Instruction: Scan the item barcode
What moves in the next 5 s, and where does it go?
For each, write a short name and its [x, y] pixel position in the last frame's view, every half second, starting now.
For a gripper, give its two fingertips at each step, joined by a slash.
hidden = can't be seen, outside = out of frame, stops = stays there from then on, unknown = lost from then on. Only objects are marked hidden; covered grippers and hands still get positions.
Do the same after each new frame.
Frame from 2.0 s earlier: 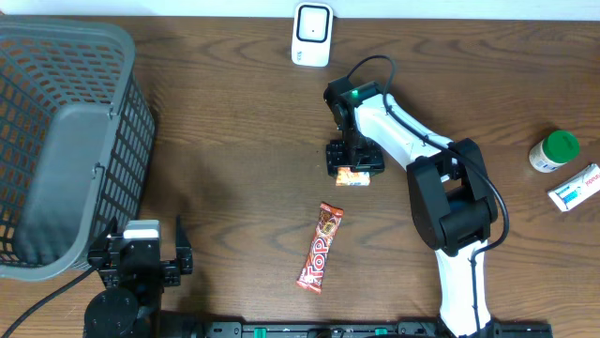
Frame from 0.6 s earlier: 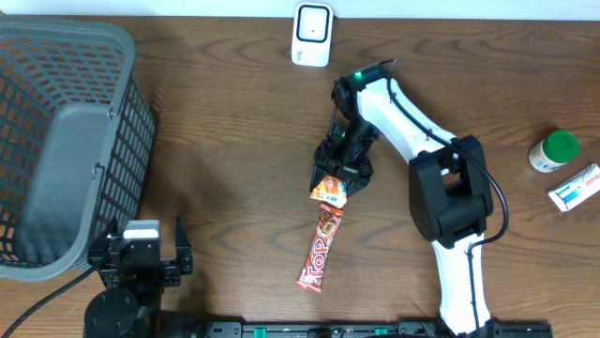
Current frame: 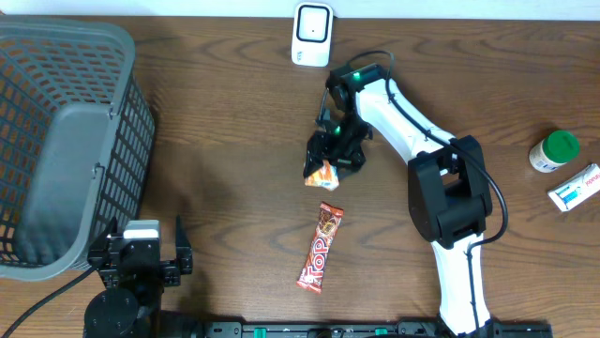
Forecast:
small orange box: [322, 175] hidden hidden [318, 13] hidden hidden [498, 138] [518, 147] hidden hidden [518, 147]
robot's right gripper: [304, 172]/[327, 176] [298, 79]/[323, 79] [299, 12]/[323, 13] [307, 7]/[329, 8] [312, 18]/[330, 19] [418, 61]/[440, 64] [499, 138]/[525, 150] [521, 37]/[557, 69] [332, 79]/[378, 89] [311, 194]/[350, 173] [318, 230]/[338, 208]

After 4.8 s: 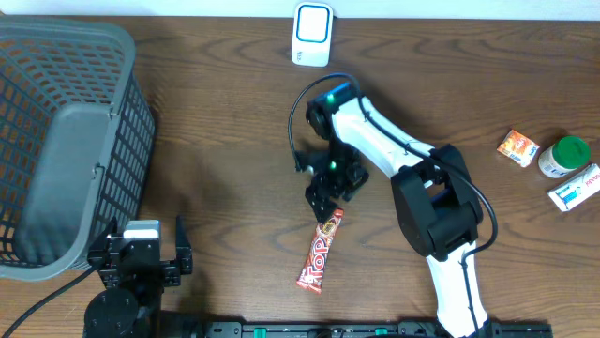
red Top candy bar: [320, 247] [317, 256] [314, 274] [314, 269] [314, 269] [314, 269] [310, 265] [312, 217] [351, 187] stops
robot's right gripper: [319, 221]/[343, 201] [315, 237]/[328, 220] [321, 236]/[321, 236] [333, 162]/[333, 162] [319, 211]/[319, 211] [318, 262]/[318, 262] [311, 262]/[311, 262] [312, 216]/[312, 216] [317, 183]/[349, 185] [332, 155]/[369, 159] [376, 152]/[408, 157]

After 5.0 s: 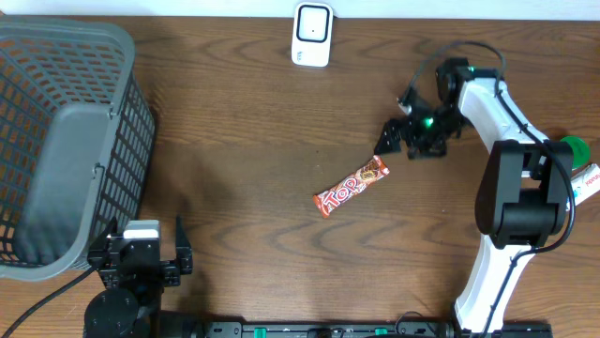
red Top candy bar: [351, 187] [351, 187] [347, 186] [374, 180] [408, 172] hidden [369, 194] stops
robot's left gripper: [120, 215]/[178, 216] [120, 215]/[178, 216] [120, 215]/[178, 216] [126, 225]/[182, 229] [132, 245]/[185, 250] stops
robot's right gripper: [376, 152]/[408, 157] [360, 164]/[381, 173] [373, 176]/[373, 176] [378, 178]/[378, 178] [429, 151]/[429, 151] [385, 169]/[385, 169] [319, 202]/[343, 191] [294, 191]/[336, 174] [374, 184]/[374, 184] [371, 203]/[371, 203] [375, 204]/[375, 204]

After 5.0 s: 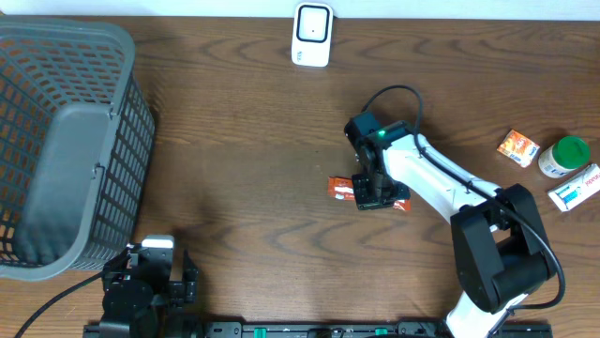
red Top candy bar: [369, 194] [369, 194] [367, 197] [364, 199] [360, 201] [342, 207] [335, 207] [329, 210] [341, 202] [343, 188] [336, 187]
robot's right gripper: [375, 204]/[375, 204] [387, 189]/[387, 189] [382, 193]/[382, 193] [404, 175]/[404, 175] [397, 209]/[397, 209] [356, 225]/[369, 226] [328, 193]/[366, 197] [319, 196]/[328, 198] [340, 202]/[340, 202] [346, 166]/[346, 166] [337, 166]/[337, 166]

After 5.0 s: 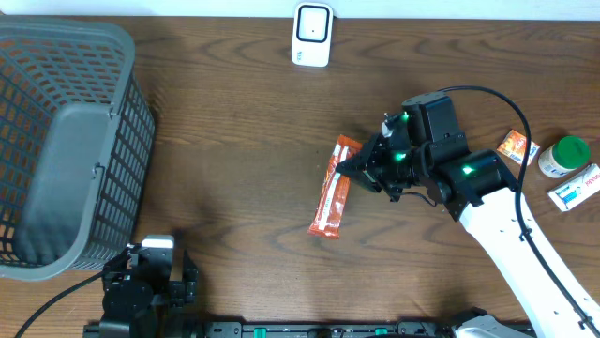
red Top candy bar: [336, 187] [350, 87] [330, 9] hidden [303, 19] [325, 10] hidden hidden [545, 151] [543, 154] [540, 156]
robot's right gripper: [337, 166]/[337, 166] [348, 71]/[348, 71] [331, 5]/[331, 5] outside [285, 7]/[285, 7] outside [536, 44]/[536, 44] [561, 103]/[561, 103] [559, 128]/[559, 128] [545, 123]/[595, 134] outside

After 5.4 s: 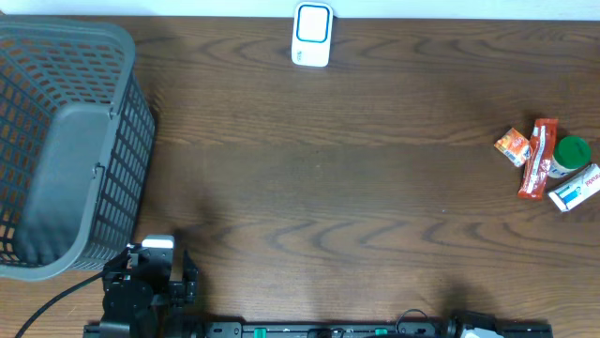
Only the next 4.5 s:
robot's right gripper: outside outside [537, 180]/outside [503, 167]/[555, 183] [480, 177]/[522, 197] [471, 184]/[512, 205] [475, 183]/[516, 204] [457, 185]/[505, 196] stops

